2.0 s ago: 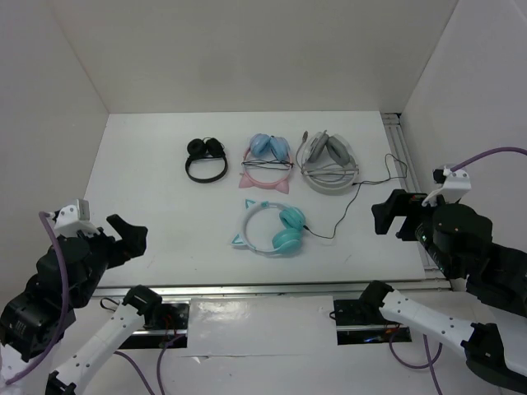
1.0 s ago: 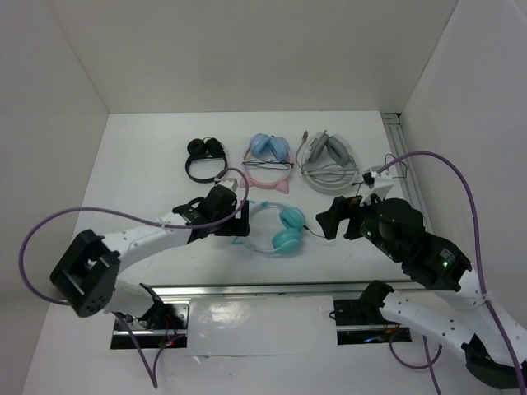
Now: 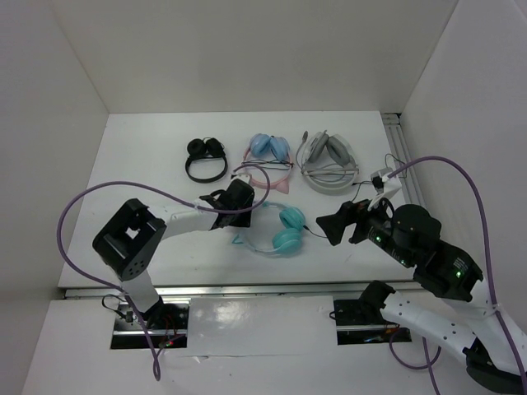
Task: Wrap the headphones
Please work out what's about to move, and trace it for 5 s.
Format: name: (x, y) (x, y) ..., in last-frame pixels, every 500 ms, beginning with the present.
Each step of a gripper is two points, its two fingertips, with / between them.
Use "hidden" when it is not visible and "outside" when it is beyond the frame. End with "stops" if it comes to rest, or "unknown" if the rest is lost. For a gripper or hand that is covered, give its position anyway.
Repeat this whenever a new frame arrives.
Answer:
teal cat-ear headphones: (273, 229) (271, 234) (239, 195) (181, 183) (176, 188) (176, 190) (169, 178) (174, 170) (183, 157) (181, 150) (173, 154)
robot's left gripper: (236, 220)/(248, 221) (241, 227)/(244, 228) (201, 197)/(205, 197) (124, 191)/(128, 190) (131, 194)/(135, 193) (133, 192)/(137, 191) (125, 180)/(129, 179) (130, 175)/(134, 174) (144, 161)/(148, 160) (136, 160)/(140, 158) (127, 164)/(131, 163)
robot's right gripper: (317, 217)/(343, 208) (320, 214)/(346, 205) (297, 231)/(316, 213) (258, 210)/(277, 190) (240, 205)/(258, 182) (239, 195)/(242, 192) (246, 207)/(250, 200) (260, 202)/(260, 202) (254, 205)/(254, 205) (260, 188)/(260, 188) (275, 202)/(275, 202)

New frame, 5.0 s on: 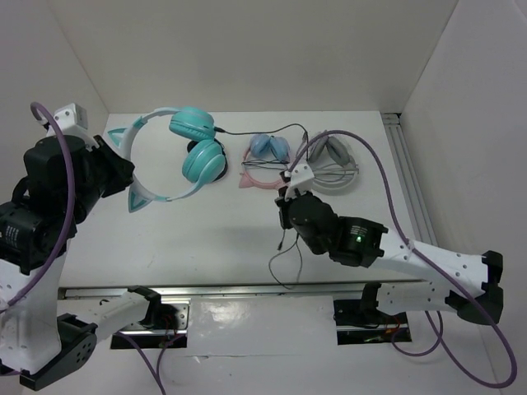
teal cat-ear headphones: (173, 155) (165, 154) (168, 139) (155, 128) (160, 133) (158, 134) (159, 138) (168, 135) (194, 127) (209, 120) (196, 106)
robot's left gripper: (127, 165)/(131, 163) (122, 166)/(126, 164) (143, 148)/(146, 146) (109, 141)/(113, 139) (115, 145)/(119, 143) (112, 144)/(116, 142) (120, 151)/(124, 150) (121, 146)/(125, 145) (152, 134)/(155, 132) (170, 124)/(172, 123) (150, 112)/(153, 110)
robot's right gripper: (277, 200)/(277, 200) (288, 189)/(288, 189) (263, 167)/(263, 167) (300, 170)/(300, 170) (266, 178)/(266, 178) (285, 164)/(285, 164) (271, 189)/(271, 189) (275, 173)/(275, 173) (278, 186)/(278, 186) (274, 178)/(274, 178) (268, 184)/(268, 184)

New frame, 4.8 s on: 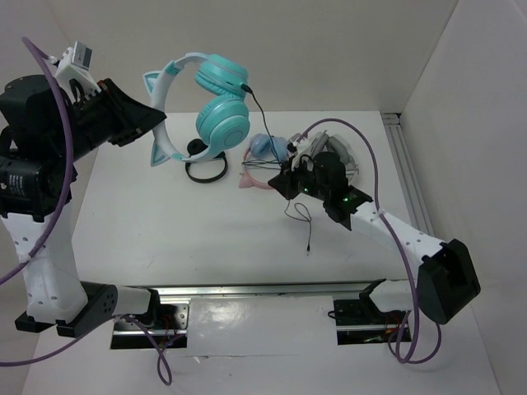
teal cat-ear headphones: (203, 108) (184, 103) (156, 106) (168, 140) (217, 173) (243, 213) (247, 247) (235, 250) (232, 247) (235, 233) (231, 204)
robot's left gripper: (160, 115)/(163, 113) (140, 115)/(143, 113) (115, 130)/(118, 127) (121, 150)/(125, 148) (181, 161)/(184, 162) (215, 187)/(218, 190) (230, 211)/(232, 214) (210, 203)/(212, 207) (196, 198)/(199, 202) (208, 189)/(210, 192) (193, 171)/(196, 173)
robot's right gripper: (269, 182)/(269, 182) (269, 189)/(269, 189) (264, 193)/(264, 193) (255, 239)/(255, 239) (257, 203)/(257, 203) (280, 194)/(280, 194) (303, 171)/(303, 171) (307, 158)/(307, 158) (296, 162)/(296, 162) (271, 178)/(271, 178) (254, 195)/(254, 195)

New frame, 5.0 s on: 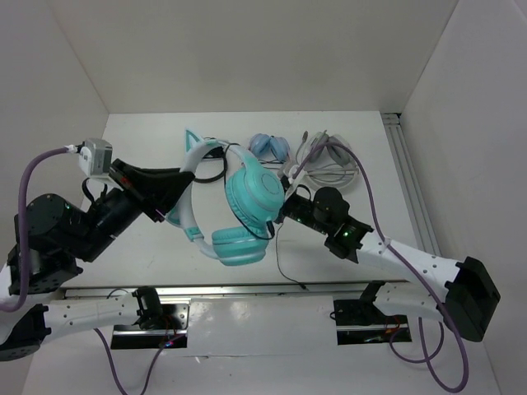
teal cat-ear headphones: (231, 204) (216, 165) (209, 141) (205, 135) (203, 136) (203, 145) (207, 155) (225, 174) (238, 214) (237, 249) (230, 249)
robot's left gripper: (192, 170)/(195, 172) (163, 153)/(167, 152) (165, 144)/(169, 143) (163, 143)/(167, 141) (159, 144)/(163, 142) (161, 157)/(164, 156) (162, 161)/(166, 159) (188, 167)/(192, 167) (209, 190)/(212, 192) (215, 215)/(217, 217) (205, 210)/(208, 213)
robot's right gripper: (252, 196)/(252, 196) (238, 218)/(238, 218) (224, 248)/(224, 248) (216, 256)/(216, 255) (219, 269)/(219, 266) (226, 272)/(224, 267) (232, 264)/(232, 264) (233, 232)/(233, 232) (254, 200)/(254, 200) (291, 166)/(291, 166) (291, 159)/(291, 159)

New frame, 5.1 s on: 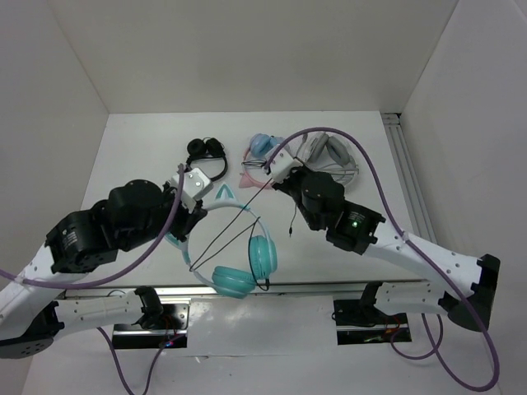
teal cat-ear headphones: (229, 249) (224, 235) (226, 224) (233, 196) (236, 180) (234, 170) (234, 169) (234, 169) (232, 171) stops
robot's left gripper: (204, 209)/(207, 212) (194, 200)/(197, 202) (192, 193)/(195, 195) (188, 174)/(192, 175) (192, 164)/(196, 165) (183, 157)/(188, 157) (185, 156)/(189, 156) (184, 156)/(189, 156) (183, 157)/(187, 158) stops
robot's right gripper: (290, 159)/(290, 159) (285, 155)/(285, 155) (273, 168)/(273, 168) (255, 192)/(256, 190) (249, 207)/(250, 204) (250, 200)/(255, 194) (251, 200)/(256, 194) (252, 202)/(256, 197) (253, 201)/(256, 198) (249, 200)/(251, 197) (241, 199)/(245, 193)

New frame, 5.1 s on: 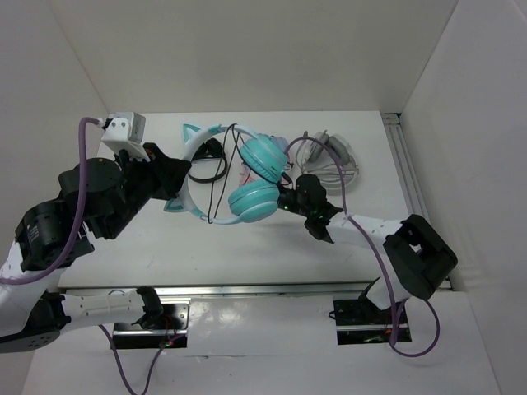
teal cat-ear headphones: (232, 174) (230, 172) (224, 167) (232, 165) (222, 169) (232, 192) (239, 217) (244, 243) (245, 249) (248, 257) (244, 267)
robot's left gripper: (185, 161)/(189, 161) (180, 160)/(184, 160) (176, 160)/(180, 160) (190, 163)/(194, 162) (179, 167)/(183, 166) (185, 190)/(189, 190) (207, 206)/(211, 207) (218, 221)/(221, 223) (222, 219)/(225, 222) (227, 227)/(229, 230) (227, 231)/(230, 234)
robot's right gripper: (240, 198)/(243, 193) (244, 207)/(244, 207) (240, 229)/(240, 229) (228, 244)/(228, 244) (223, 251)/(223, 251) (228, 232)/(228, 232) (238, 234)/(238, 234) (249, 222)/(249, 222) (253, 220)/(253, 220) (257, 225)/(257, 225) (264, 222)/(266, 218)

